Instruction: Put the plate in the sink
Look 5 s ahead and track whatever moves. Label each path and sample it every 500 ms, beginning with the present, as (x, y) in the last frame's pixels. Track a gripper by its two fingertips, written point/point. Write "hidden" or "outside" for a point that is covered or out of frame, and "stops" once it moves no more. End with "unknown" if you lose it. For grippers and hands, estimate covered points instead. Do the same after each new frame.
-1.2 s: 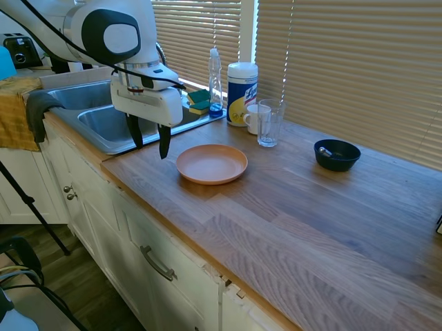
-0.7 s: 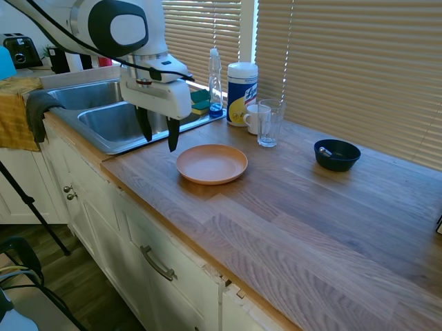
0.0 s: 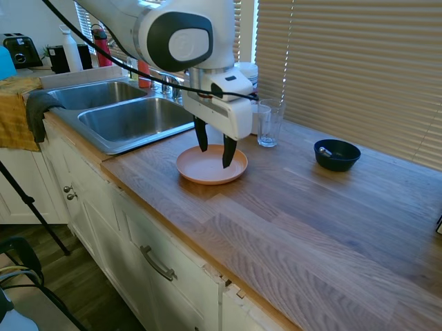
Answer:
orange plate: (211, 164) (211, 164) (211, 164) (210, 163) (205, 161) (194, 147) (182, 134) (166, 121) (130, 113) (130, 131) hidden
gripper: (224, 161)/(204, 147) (238, 182)/(218, 163) (241, 178)/(220, 160) (237, 173)/(219, 156) (231, 175)/(220, 164) (227, 172)/(224, 170) (220, 158)/(220, 158) (185, 115)/(185, 115) (149, 104)/(149, 104) (139, 124)/(139, 124) (143, 129)/(143, 129)

